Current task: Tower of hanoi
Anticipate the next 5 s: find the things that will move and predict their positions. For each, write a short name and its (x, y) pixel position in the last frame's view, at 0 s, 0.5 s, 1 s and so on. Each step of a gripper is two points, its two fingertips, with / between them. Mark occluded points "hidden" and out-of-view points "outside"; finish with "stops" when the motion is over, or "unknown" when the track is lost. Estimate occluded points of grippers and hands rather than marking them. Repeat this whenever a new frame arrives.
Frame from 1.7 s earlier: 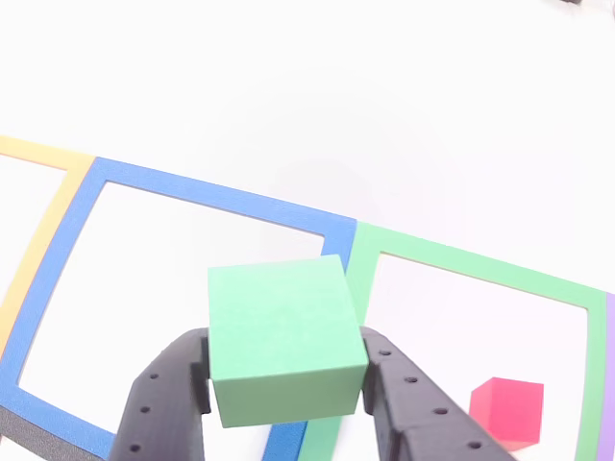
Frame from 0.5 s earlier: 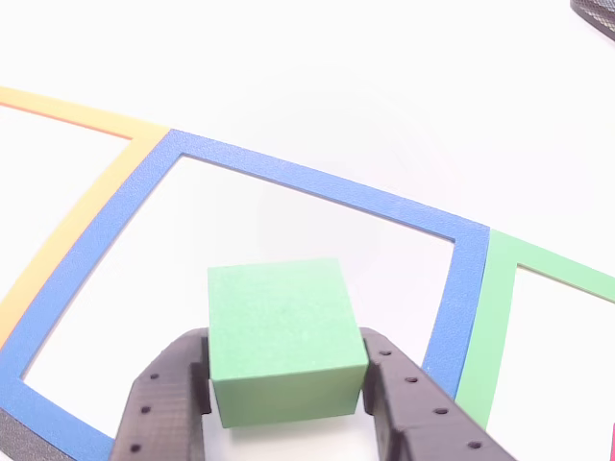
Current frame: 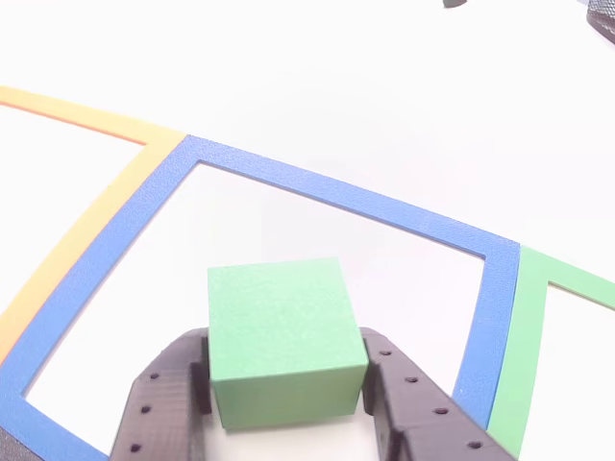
green cube: (286, 344) (253, 382) (220, 419) (183, 406) (123, 230) (51, 233) (3, 288) (2, 359) hidden hidden hidden
red cube: hidden hidden hidden hidden (335, 252) (235, 215) (226, 274) (265, 369) (231, 367) (232, 368) (257, 369)
orange cube: hidden hidden hidden hidden (521, 250) (423, 179) (483, 223) (561, 313) (559, 299) (570, 291) (590, 287)
black two-finger gripper: (205, 331)/(362, 329) (232, 332)/(359, 330) (260, 332)/(355, 330) (286, 333)/(353, 330) (292, 333)/(353, 330) (213, 332)/(353, 330) (115, 337)/(353, 330) (106, 338)/(353, 330) (102, 339)/(353, 330) (108, 339)/(353, 330) (122, 337)/(353, 330)

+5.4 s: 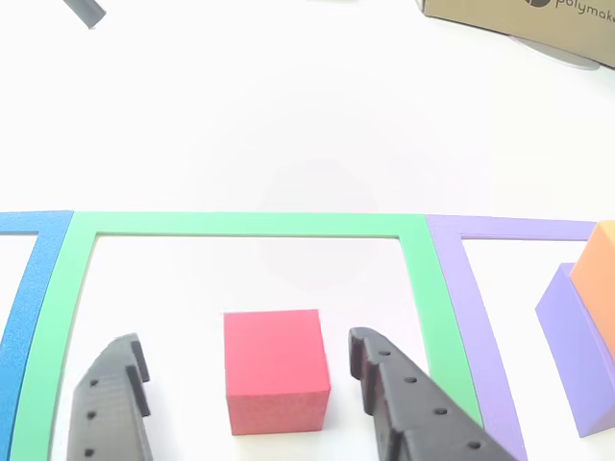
green cube: hidden hidden hidden (1, 348) (68, 346) (230, 207) (268, 253) (285, 298) (287, 341) (288, 384) (293, 402)
red cube: (277, 371) (291, 362) (305, 353) stops
orange cube: (605, 283) (608, 275) (610, 266) (608, 298) (590, 375) (566, 297) hidden hidden hidden hidden hidden
black two-finger gripper: (134, 335)/(353, 330) (190, 333)/(355, 330) (246, 330)/(357, 329) stops

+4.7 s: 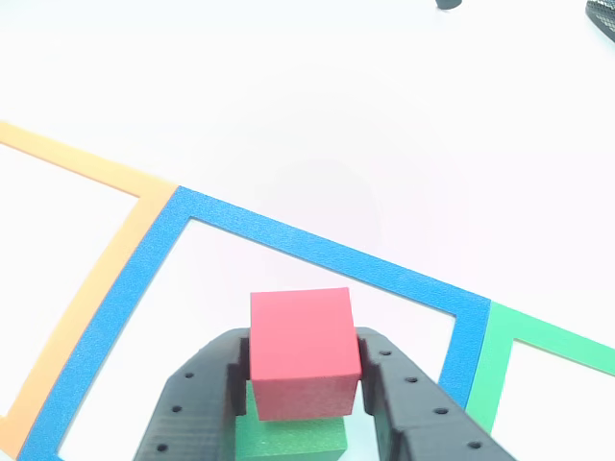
green cube: (289, 401) (295, 403) (298, 398) (286, 398) (233, 349) (171, 287) (110, 240) (53, 253) hidden hidden hidden
red cube: (305, 353) (305, 353) (305, 353) (293, 357) (235, 317) (165, 264) (98, 226) (40, 242) hidden hidden hidden
orange cube: hidden hidden hidden hidden hidden hidden (472, 241) (373, 185) (311, 267) (271, 341) (226, 353)
black two-finger gripper: (246, 330)/(357, 329) (246, 330)/(357, 329) (246, 330)/(357, 329) (178, 332)/(354, 330) (205, 333)/(353, 330) (261, 334)/(353, 330) (301, 334)/(353, 330) (280, 332)/(353, 330) (88, 342)/(353, 330) (54, 350)/(353, 330) (22, 370)/(353, 330)

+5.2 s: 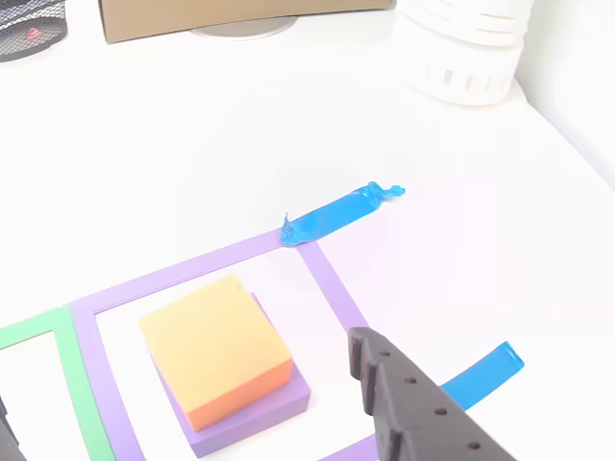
orange cube: (215, 352) (168, 394) (172, 394) (174, 382) (198, 379) (218, 377) (230, 377) (267, 366) (272, 369) stops
black two-finger gripper: (0, 384)/(353, 330) (0, 403)/(353, 330) (0, 398)/(353, 330) (0, 384)/(353, 330) (30, 365)/(353, 330) (64, 348)/(353, 329) (113, 338)/(353, 329) (159, 333)/(355, 329) (168, 332)/(357, 329) stops

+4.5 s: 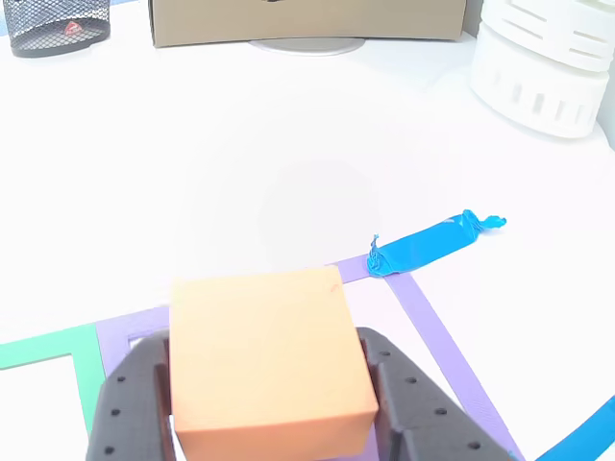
green cube: hidden hidden (99, 339) (98, 280) (39, 332) (13, 352) hidden hidden hidden (19, 407) (69, 351)
red cube: hidden hidden (87, 327) (86, 266) (19, 306) hidden hidden hidden hidden (4, 383) (57, 328)
orange cube: (272, 368) (272, 368) (272, 368) (272, 368) (272, 368) (272, 368) (271, 368) (270, 369) (261, 411) (281, 439) (330, 390)
black two-finger gripper: (168, 332)/(357, 329) (168, 332)/(357, 329) (168, 332)/(357, 329) (168, 332)/(357, 329) (168, 332)/(357, 329) (168, 332)/(357, 329) (164, 333)/(357, 329) (157, 333)/(356, 329) (123, 337)/(354, 330) (189, 334)/(353, 330) (210, 333)/(353, 329)

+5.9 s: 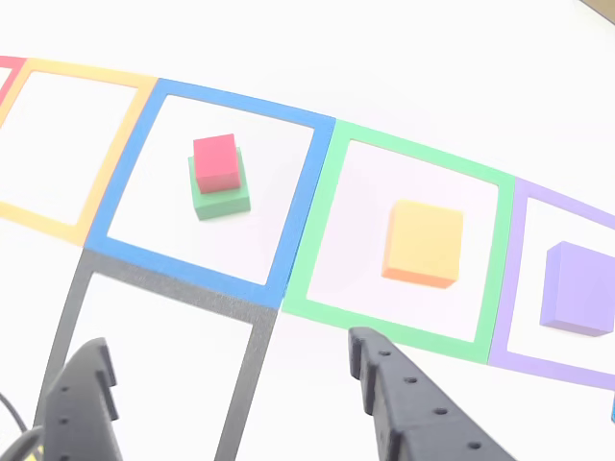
green cube: (219, 184) (173, 306) (171, 349) (173, 402) (200, 432) (230, 437) (251, 445) (271, 453) (273, 447) (278, 434) (285, 415)
red cube: (217, 164) (166, 273) (165, 307) (166, 356) (194, 380) (228, 383) (252, 392) (276, 401) (277, 391) (287, 376) (305, 358)
orange cube: (423, 244) (441, 365) (472, 410) (523, 442) (575, 456) hidden hidden hidden hidden (611, 457) (608, 454)
black two-finger gripper: (102, 339)/(353, 329) (15, 362)/(353, 330) (3, 366)/(353, 330) (3, 366)/(353, 330) (25, 358)/(353, 330) (56, 350)/(353, 330) (85, 344)/(353, 330) (113, 338)/(353, 330) (156, 334)/(353, 330) (203, 331)/(354, 329) (247, 330)/(356, 329)

